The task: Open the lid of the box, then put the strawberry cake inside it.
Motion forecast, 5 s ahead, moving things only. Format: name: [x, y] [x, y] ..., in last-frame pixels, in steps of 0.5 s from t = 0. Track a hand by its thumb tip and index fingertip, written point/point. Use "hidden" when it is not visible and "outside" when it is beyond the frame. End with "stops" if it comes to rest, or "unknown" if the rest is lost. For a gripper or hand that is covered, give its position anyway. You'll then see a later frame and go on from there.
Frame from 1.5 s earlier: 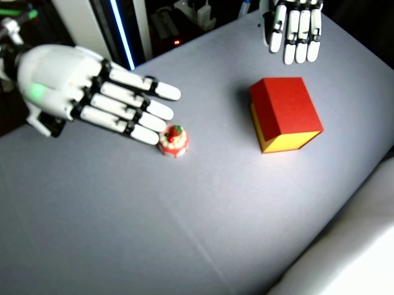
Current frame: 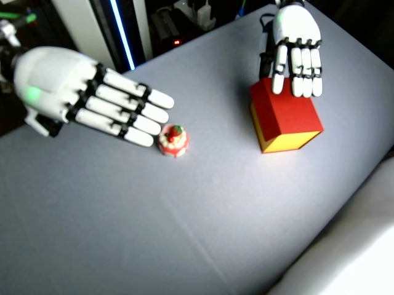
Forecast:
red and yellow lidded box: [285, 115] [286, 116] [289, 118] [289, 117] [290, 115] [300, 110] [290, 118] [286, 120] stops
left robot hand: [121, 91]/[172, 103] [120, 92]/[172, 105] [120, 93]/[172, 106] [121, 94]/[170, 108] [122, 94]/[170, 110] [122, 95]/[170, 111] [122, 95]/[170, 111] [133, 103]/[175, 116] [160, 119]/[195, 131] [174, 130]/[202, 143] [184, 129]/[195, 136]
right robot hand: [263, 79]/[276, 93] [255, 88]/[278, 104] [258, 89]/[286, 107] [263, 81]/[301, 101] [280, 66]/[331, 83] [313, 62]/[380, 71] [329, 63]/[393, 62] [300, 62]/[347, 62] [273, 57]/[298, 64] [265, 54]/[286, 63] [263, 51]/[284, 61]

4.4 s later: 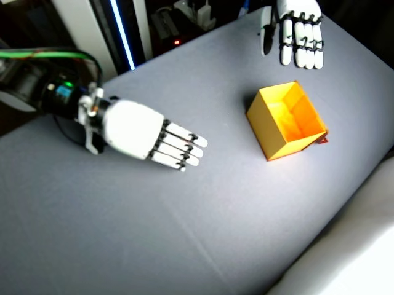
red and yellow lidded box: [286, 120] [286, 120] [286, 120] [286, 120] [286, 120] [286, 120] [286, 121] [285, 121] [282, 125] [278, 128] [278, 128]
strawberry cake: hidden hidden hidden hidden [280, 106] [285, 109] [288, 112] [288, 114] [286, 124] [275, 125] [275, 125]
left robot hand: [173, 130]/[206, 144] [179, 133]/[189, 141] [210, 112]/[222, 119] [258, 98]/[272, 107] [287, 94]/[300, 101] [295, 98]/[307, 103] [296, 101]/[308, 106] [295, 103]/[307, 109] [300, 101]/[329, 102] [306, 91]/[347, 90] [298, 72]/[339, 63]
right robot hand: [265, 55]/[286, 64] [265, 52]/[286, 61] [258, 50]/[277, 61] [254, 51]/[271, 65] [251, 53]/[267, 66] [248, 56]/[270, 68] [247, 58]/[272, 71] [247, 59]/[272, 73] [247, 59]/[272, 73] [247, 59]/[272, 73] [249, 50]/[273, 62]

